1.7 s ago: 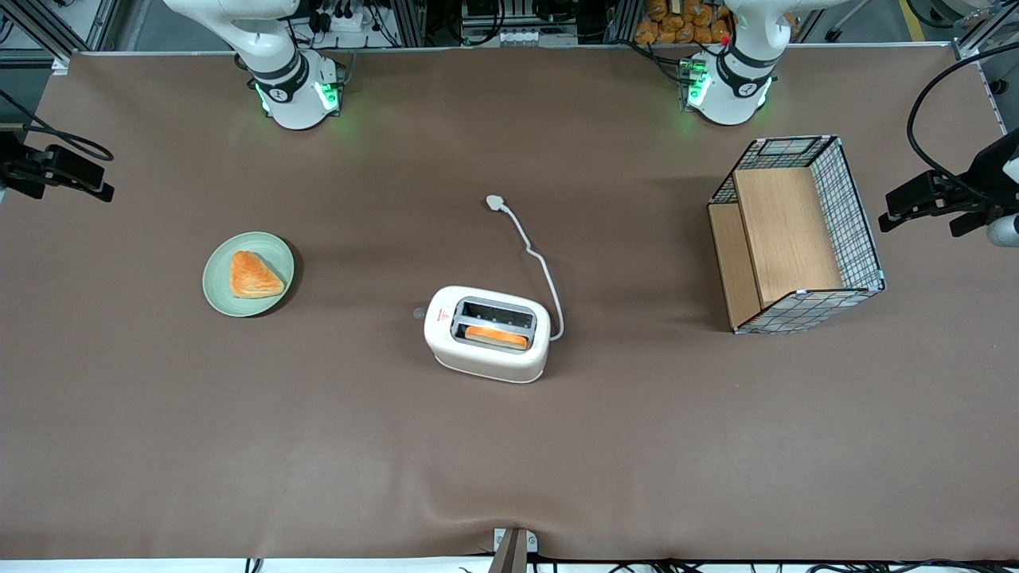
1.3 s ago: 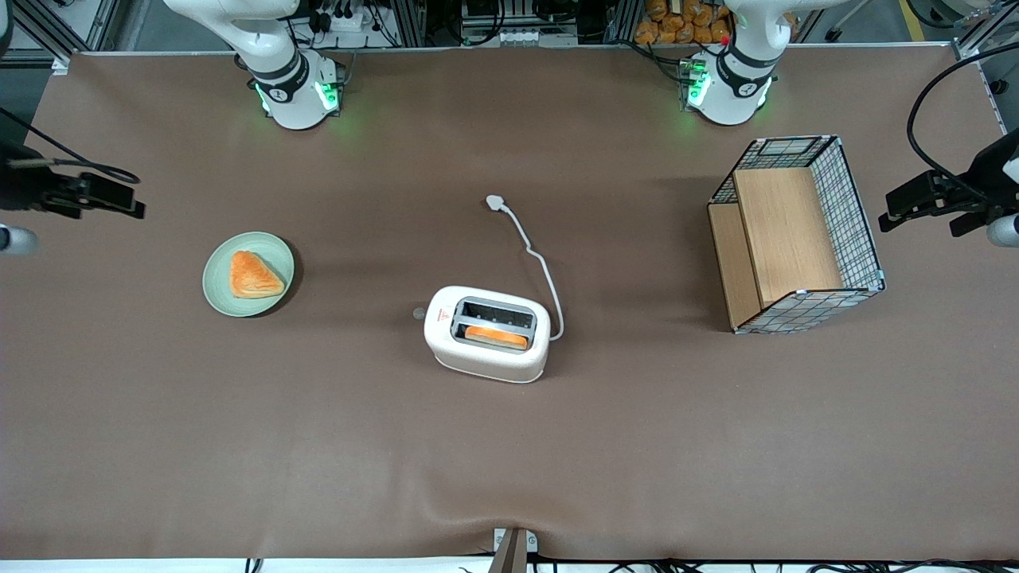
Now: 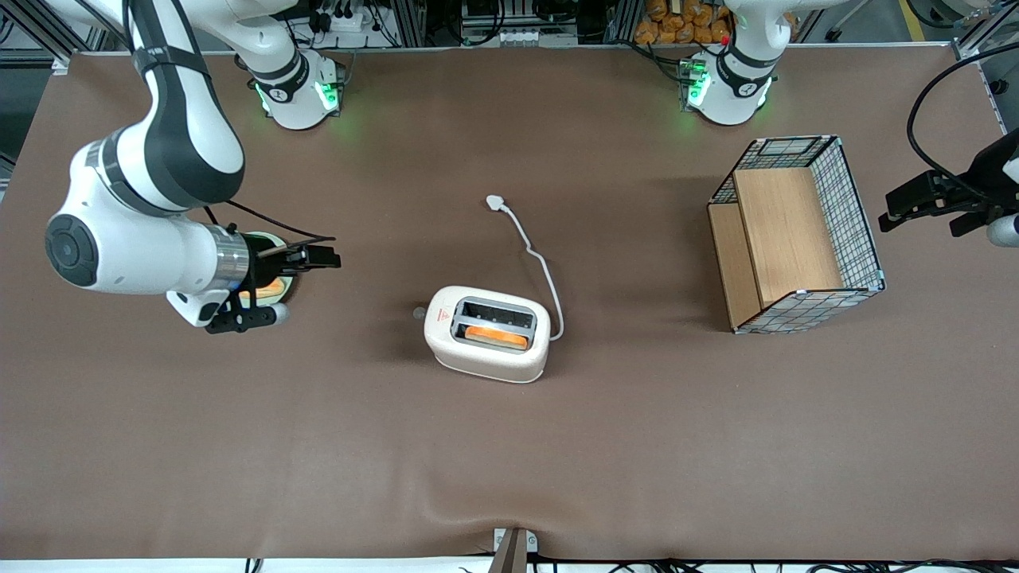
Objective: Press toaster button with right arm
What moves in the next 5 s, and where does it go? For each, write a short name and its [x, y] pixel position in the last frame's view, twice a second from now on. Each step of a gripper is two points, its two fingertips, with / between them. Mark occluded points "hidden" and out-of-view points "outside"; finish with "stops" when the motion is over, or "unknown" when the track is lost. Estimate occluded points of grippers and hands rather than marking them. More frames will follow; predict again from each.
gripper: [298, 270]/[338, 261] [352, 286]/[370, 282] [405, 300]/[405, 300] [421, 306]/[421, 306] [424, 310]/[424, 310] [422, 314]/[422, 314] [423, 317]/[423, 317] [424, 318]/[425, 318] [425, 318]/[425, 318] [425, 318]/[425, 318] [414, 316]/[418, 316]

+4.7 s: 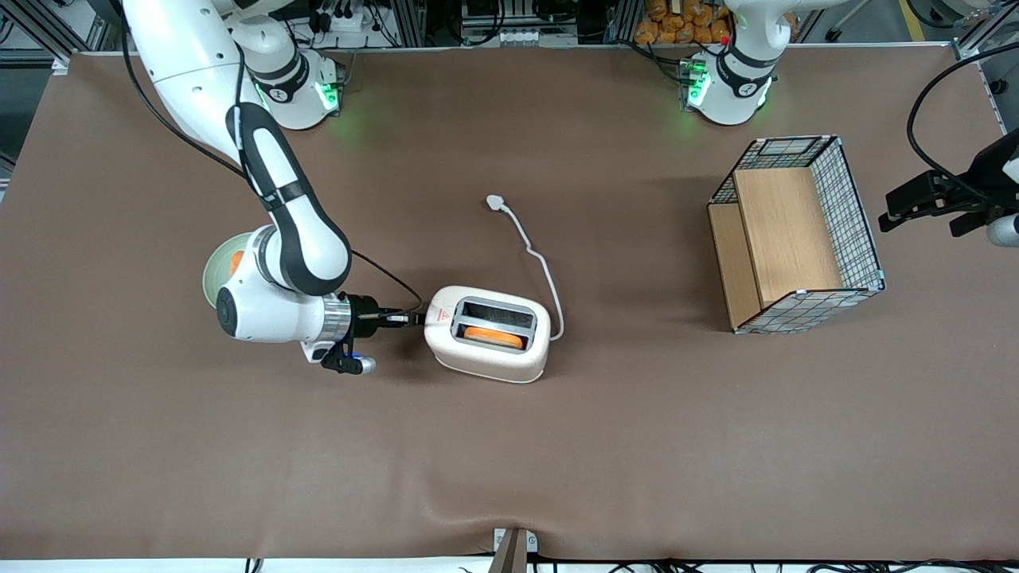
gripper: [425, 318]/[425, 318] [390, 317]/[402, 317] [303, 314]/[339, 311] [214, 304]/[256, 303] [153, 275]/[202, 273] [108, 243]/[163, 240] [89, 220]/[146, 219] [65, 208]/[124, 209] [66, 195]/[127, 197] [63, 194]/[124, 196] [54, 195]/[115, 198]

